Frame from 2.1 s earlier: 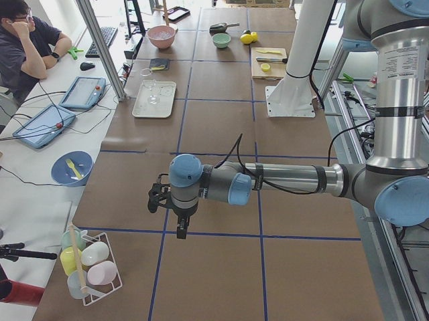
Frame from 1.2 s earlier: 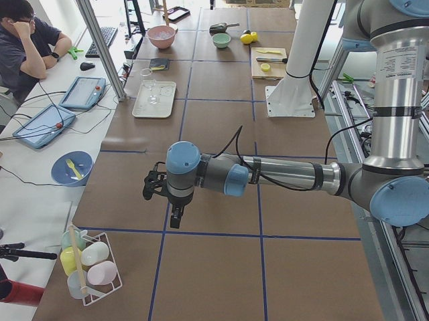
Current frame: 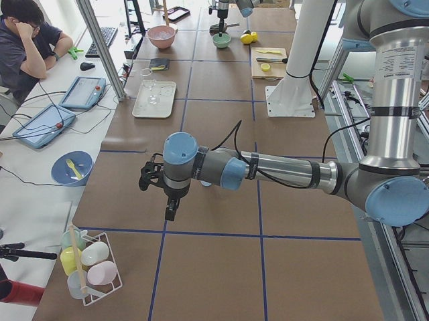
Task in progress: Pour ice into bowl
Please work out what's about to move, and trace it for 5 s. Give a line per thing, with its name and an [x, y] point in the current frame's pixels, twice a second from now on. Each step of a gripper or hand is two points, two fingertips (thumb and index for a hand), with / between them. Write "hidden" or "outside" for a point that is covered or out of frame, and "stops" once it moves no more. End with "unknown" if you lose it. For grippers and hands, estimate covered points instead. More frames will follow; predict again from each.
green bowl: [221, 41] [220, 37] [218, 33] [217, 29] [216, 45] [215, 62] [213, 78] [209, 91] [205, 104] [205, 108] [205, 108]
hand on the left: [27, 28]/[33, 25] [39, 37]/[44, 36] [50, 46]/[55, 46] [61, 54]/[66, 57] stops
hand on the right: [44, 63]/[40, 66] [47, 59]/[46, 63] [51, 55]/[51, 59] [55, 52]/[56, 56] stops
robot's left gripper: [171, 217]/[178, 194] [171, 217]/[178, 194] [171, 217]/[178, 194] [161, 207]/[170, 186] [162, 190]/[173, 170] [187, 179]/[194, 158] [189, 171]/[195, 151] [193, 167]/[198, 148] [198, 165]/[202, 147] [202, 169]/[206, 152] [213, 174]/[214, 157]
robot's right gripper: [220, 37]/[221, 33] [222, 41]/[222, 36] [222, 40]/[222, 39] [217, 29]/[217, 29] [207, 34]/[207, 34] [211, 57]/[211, 57] [220, 75]/[221, 75] [215, 91]/[215, 91] [209, 101]/[210, 101] [209, 104]/[212, 101] [206, 95]/[212, 88]

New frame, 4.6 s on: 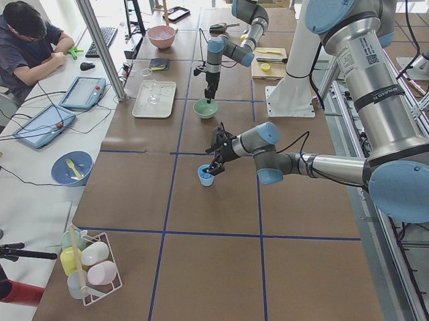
light blue cup: [206, 176] [206, 176] [206, 176] [206, 176] [206, 176] [205, 176] [204, 177] [204, 177] [200, 170] [196, 163] [193, 153]
hand on the left: [62, 55]/[66, 58] [62, 55]/[66, 58] [62, 55]/[66, 58] [62, 55]/[66, 58] [62, 55]/[66, 57] [62, 54]/[66, 57] [60, 52]/[62, 53] [59, 50]/[56, 47] [57, 50]/[54, 46] stops
robot's left gripper: [203, 171]/[206, 153] [215, 175]/[215, 158] [221, 180]/[221, 164] [218, 184]/[217, 169] [217, 185]/[216, 170] [211, 188]/[210, 173] [208, 188]/[207, 174] [203, 190]/[202, 175] [201, 191]/[199, 177] [196, 189]/[195, 178] [187, 163]/[189, 153]
robot's right gripper: [209, 104]/[212, 100] [206, 92]/[212, 84] [204, 71]/[208, 63] [205, 59]/[207, 52] [205, 55]/[206, 47] stops

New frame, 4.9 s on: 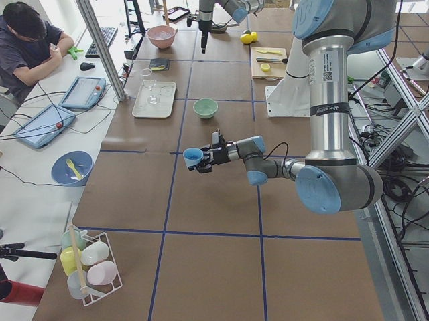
light blue cup: [193, 159] [193, 139] [193, 120] [198, 107] [206, 101] [209, 99] [208, 99] [204, 98] [201, 98] [199, 99] [196, 100]
hand on the left: [54, 49]/[52, 45] [54, 49]/[52, 45] [54, 49]/[52, 45] [54, 49]/[52, 45] [55, 49]/[52, 45] [56, 49]/[53, 45] [61, 53]/[63, 51] [65, 54]/[71, 54] [63, 54]/[68, 55] [54, 53]/[60, 55] [46, 53]/[52, 56]
hand on the right: [56, 49]/[52, 52] [56, 49]/[52, 52] [56, 49]/[52, 52] [56, 49]/[52, 52] [56, 49]/[53, 52] [56, 49]/[54, 53] [57, 52]/[58, 56] [49, 56]/[48, 59] [35, 51]/[31, 54] [21, 38]/[16, 40] [7, 25]/[1, 26]
robot's left gripper: [189, 169]/[189, 159] [185, 148]/[189, 141] [184, 125]/[188, 119] [191, 114]/[194, 109] [201, 108]/[204, 102] [204, 106]/[207, 102] [202, 104]/[205, 104] [198, 102]/[201, 104] [194, 101]/[198, 106] [191, 98]/[194, 107] [190, 96]/[193, 106]

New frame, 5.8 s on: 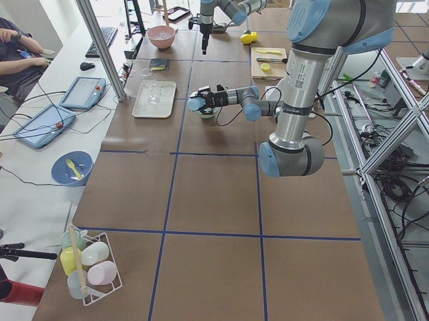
light blue cup: [196, 102] [196, 104] [196, 105] [196, 111] [198, 134] [200, 149] [202, 160] [204, 169] [205, 167] [205, 168] [204, 173]
hand on the left: [45, 60]/[51, 62] [45, 60]/[50, 63] [44, 60]/[49, 64] [44, 61]/[49, 65] [45, 64]/[50, 67] [39, 58]/[44, 60] [27, 47]/[32, 47] [16, 36]/[20, 35] [10, 28]/[16, 29] [5, 21]/[10, 22] [5, 22]/[9, 21]
hand on the right: [4, 31]/[0, 35] [11, 43]/[8, 48] [17, 54]/[16, 61] [22, 63]/[23, 72] [23, 65]/[25, 74] [23, 56]/[24, 64] [23, 40]/[22, 45] [22, 24]/[20, 28] [16, 28]/[12, 27] [13, 24]/[8, 21] [15, 15]/[11, 10]
robot's left gripper: [190, 98]/[192, 110] [190, 98]/[192, 110] [189, 97]/[192, 109] [189, 104]/[192, 116] [191, 125]/[193, 137] [194, 157]/[196, 168] [195, 174]/[198, 181] [195, 171]/[199, 173] [196, 172]/[202, 168] [197, 176]/[201, 167] [196, 182]/[198, 170]

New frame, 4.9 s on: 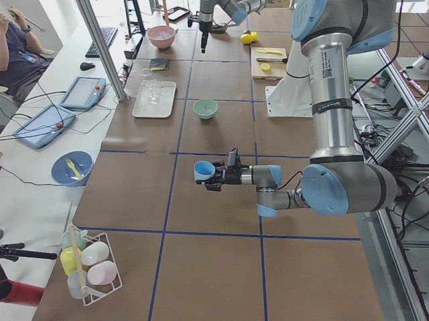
light blue cup: [204, 172] [203, 175] [203, 178] [202, 180] [203, 180] [203, 180] stops
hand on the left: [2, 16]/[5, 15] [14, 35]/[18, 35] [25, 55]/[30, 55] [37, 74]/[43, 75] stops
hand on the right: [15, 15]/[10, 11] [17, 13]/[12, 8] [19, 11]/[15, 6] [21, 9]/[17, 3] [20, 9]/[16, 4] [19, 10]/[15, 4] [18, 10]/[14, 5] [16, 9]/[11, 4] [15, 9]/[8, 3] stops
robot's left gripper: [196, 181]/[199, 170] [195, 187]/[197, 175] [195, 191]/[197, 179] [195, 190]/[197, 178] [196, 188]/[197, 177] [196, 188]/[197, 177] [198, 189]/[200, 178] [200, 188]/[202, 177] [200, 188]/[203, 177] [202, 190]/[206, 175] [204, 189]/[209, 174]

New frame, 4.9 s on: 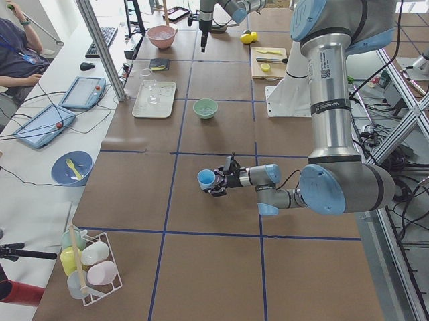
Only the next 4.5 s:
robot's left gripper: [204, 190]/[209, 175] [205, 189]/[209, 174] [205, 190]/[210, 174] [208, 194]/[212, 179] [212, 195]/[216, 179] [215, 192]/[219, 176] [220, 191]/[225, 175] [231, 183]/[238, 166] [241, 163]/[247, 145] [234, 148]/[239, 131]
robot's right gripper: [203, 53]/[205, 46] [203, 53]/[205, 46] [203, 53]/[205, 46] [203, 53]/[205, 45] [203, 52]/[205, 45] [203, 52]/[204, 44] [203, 52]/[204, 44] [203, 52]/[205, 44] [208, 58]/[210, 50] [209, 68]/[211, 60]

